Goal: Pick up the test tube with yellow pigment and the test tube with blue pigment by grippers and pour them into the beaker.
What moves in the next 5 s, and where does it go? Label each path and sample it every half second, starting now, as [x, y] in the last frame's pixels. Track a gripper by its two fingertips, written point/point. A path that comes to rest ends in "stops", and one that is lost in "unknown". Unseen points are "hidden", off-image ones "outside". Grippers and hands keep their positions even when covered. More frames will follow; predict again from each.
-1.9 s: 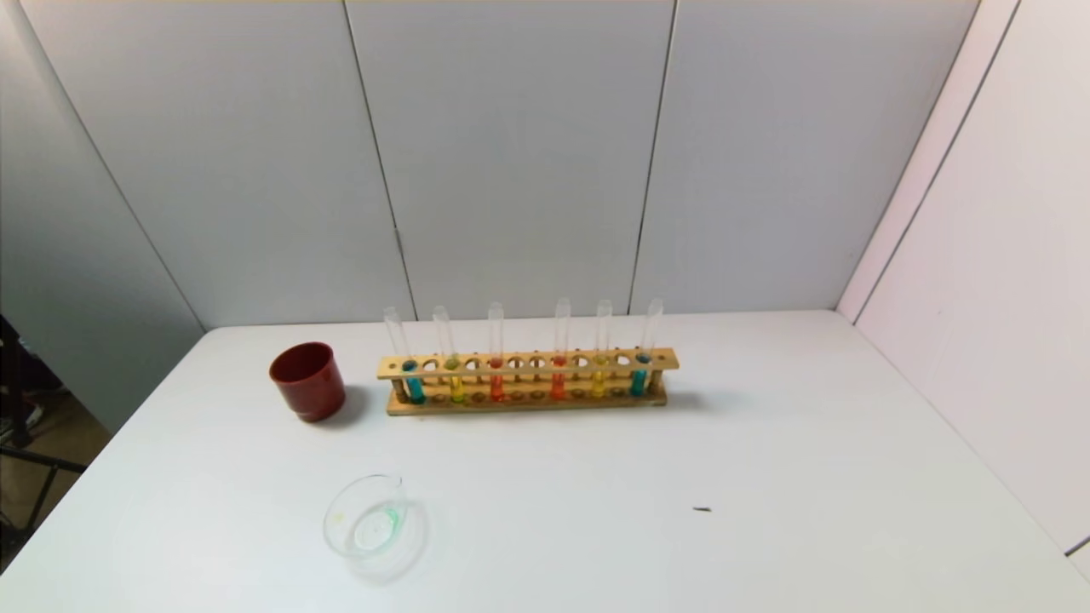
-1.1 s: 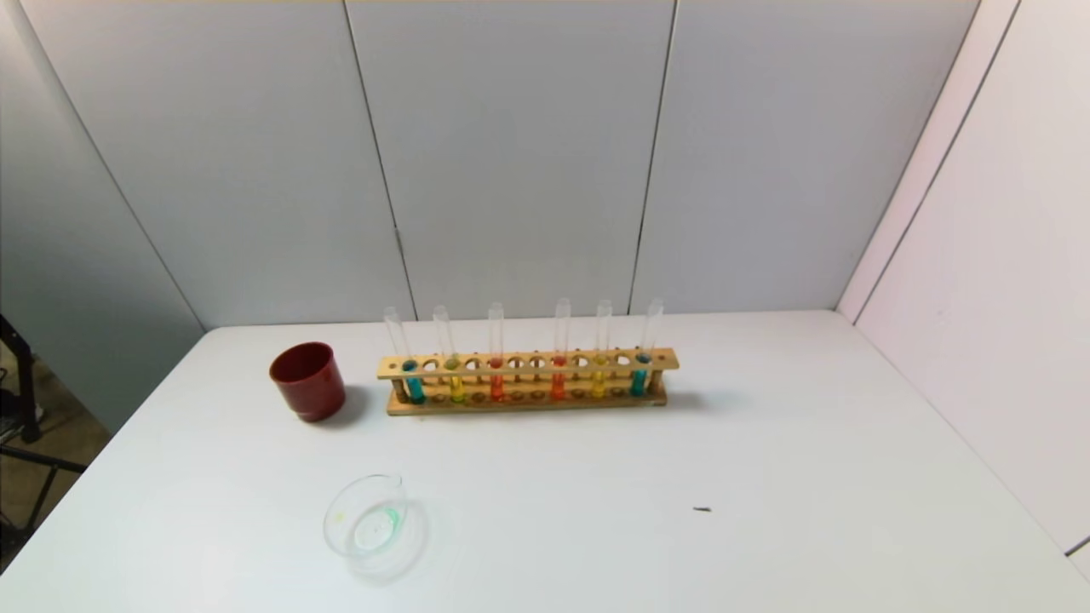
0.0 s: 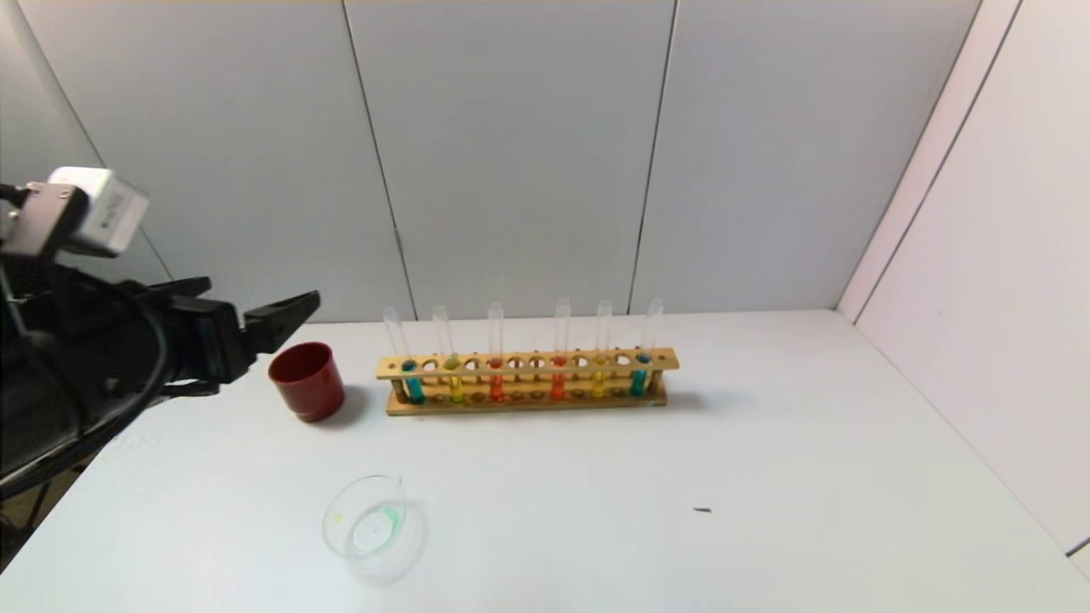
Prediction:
test tube with blue pigment: [404, 356] [404, 356] [404, 356] [404, 356] [404, 356] [404, 356] [404, 356] [404, 356] [402, 351] [397, 327] [374, 316]
robot's left gripper: [215, 278]/[316, 287] [308, 301]/[392, 305] [328, 319]/[406, 318] [347, 329]/[419, 328] [354, 333]/[424, 333] [361, 333]/[422, 334] [389, 329]/[403, 329] [391, 330]/[402, 331] [392, 326]/[403, 327] [392, 298]/[403, 299] [386, 262]/[398, 263]

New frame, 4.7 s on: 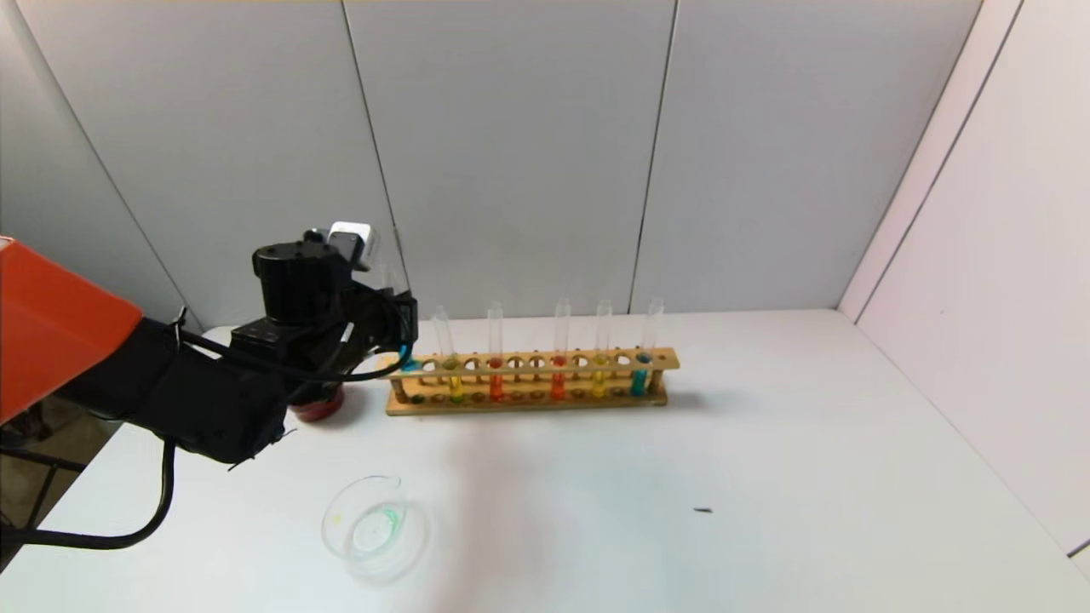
test tube with blue pigment: [395, 317] [363, 316] [331, 316] [301, 327] [280, 390] [259, 452] [245, 506] [252, 539] [261, 563] [260, 552] [251, 541]
robot's left gripper: [392, 286]/[403, 287] [383, 252]/[395, 252] [351, 242]/[364, 243] [286, 289]/[301, 292] [235, 376]/[251, 383] [236, 415]/[250, 424] [258, 463]/[270, 473] [290, 501]/[298, 512] [298, 526]/[304, 539] [297, 505]/[302, 519] [290, 505]/[293, 519]

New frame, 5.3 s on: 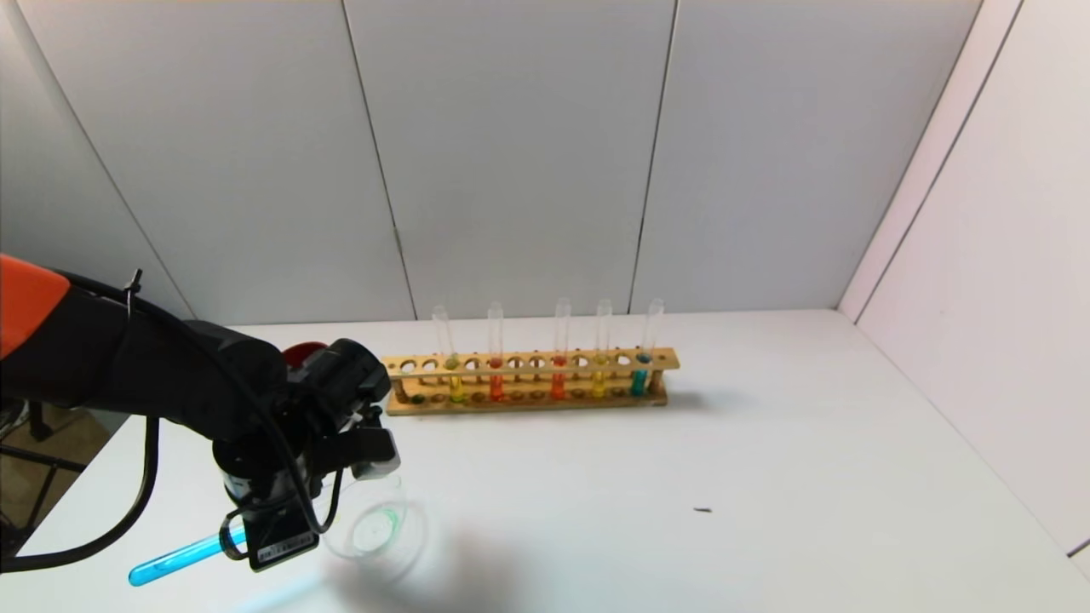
test tube with blue pigment: [245, 538] [239, 536] [233, 530] [235, 522] [240, 518] [245, 516] [239, 513] [243, 503] [239, 464] [240, 395] [261, 330]
robot's left gripper: [287, 501]/[290, 515] [280, 504]/[282, 519] [279, 503]/[279, 519] [281, 499]/[280, 515] [284, 500]/[283, 515] [287, 501]/[285, 517] [282, 499]/[280, 515] [294, 496]/[295, 512] [276, 428]/[283, 441] [265, 355]/[277, 363] [283, 279]/[296, 283]

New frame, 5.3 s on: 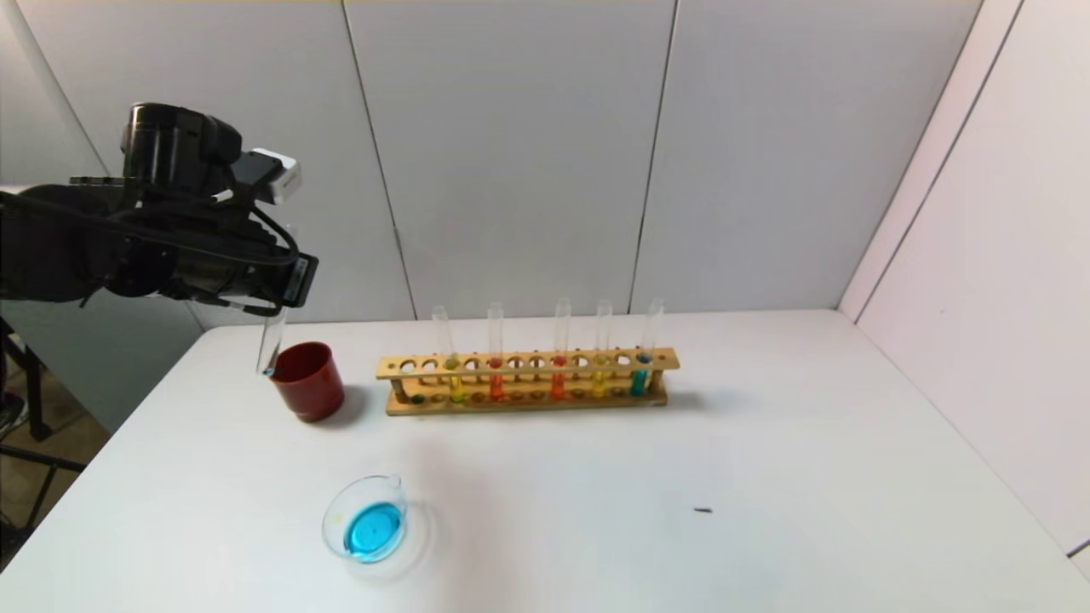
test tube with blue pigment: [276, 301] [283, 286] [291, 300] [298, 327] [302, 344] [305, 349] [308, 351] [311, 352] hidden hidden [312, 352]
robot's left gripper: [286, 260]/[299, 263] [285, 252]/[297, 255] [299, 269]/[310, 270] [304, 296]/[315, 297] [303, 312]/[315, 314] [279, 309]/[332, 317] [263, 293]/[340, 305] [294, 325]/[380, 334] [338, 330]/[425, 337] [372, 322]/[451, 325] [394, 322]/[468, 322]

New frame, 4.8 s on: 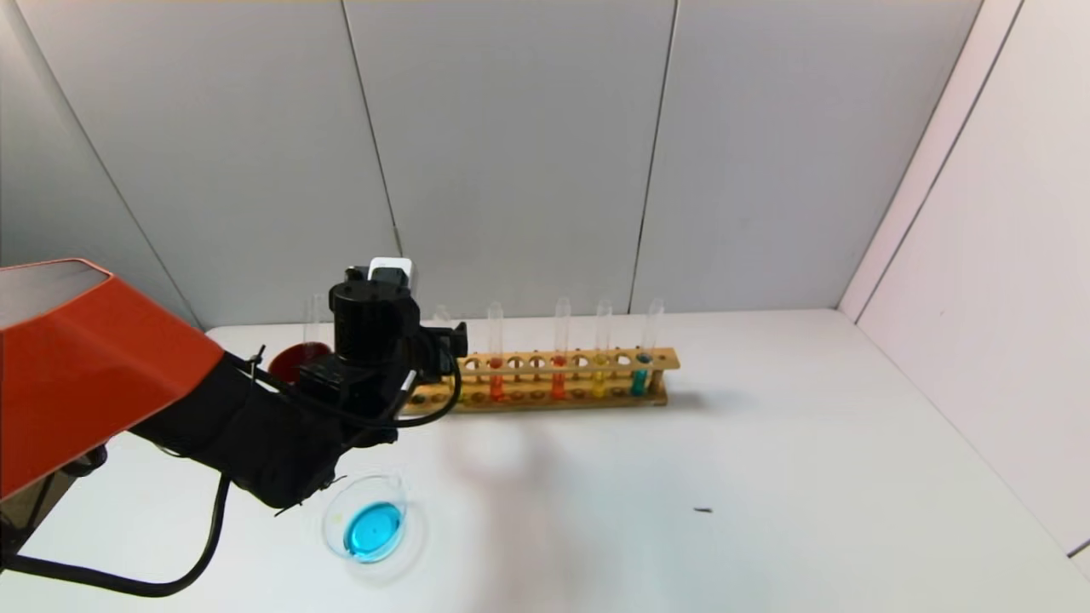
test tube with yellow pigment: [450, 354] [450, 354] [450, 354] [450, 354] [450, 354] [450, 354] [452, 354] [452, 350] [450, 332] [443, 312] [430, 303]
robot's left gripper: [385, 321]/[461, 321] [401, 321]/[474, 320] [411, 314]/[482, 313] [418, 326]/[489, 325] [412, 328]/[483, 326] [413, 330]/[470, 327] [438, 333]/[449, 332] [438, 329]/[449, 328] [433, 304]/[445, 304] [428, 275]/[440, 275] [425, 250]/[438, 250]

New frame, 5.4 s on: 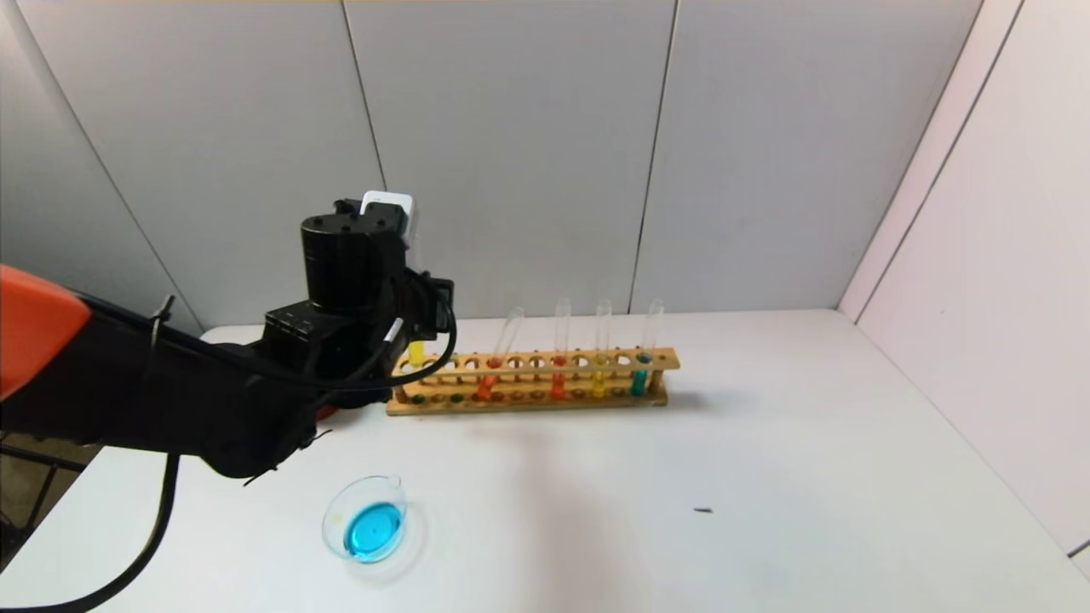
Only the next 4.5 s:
test tube with yellow pigment: [419, 296] [359, 375] [299, 434] [253, 484] [245, 516] [255, 529] [253, 536] [251, 543] [247, 547] [240, 544]
robot's left gripper: [410, 269]/[423, 270] [361, 339]/[375, 343] [303, 383]/[316, 390] [279, 435]/[289, 446] [282, 467]/[289, 480] [297, 483]/[303, 495] [296, 494]/[301, 506] [304, 498]/[308, 510] [296, 506]/[299, 518] [286, 513]/[288, 526]

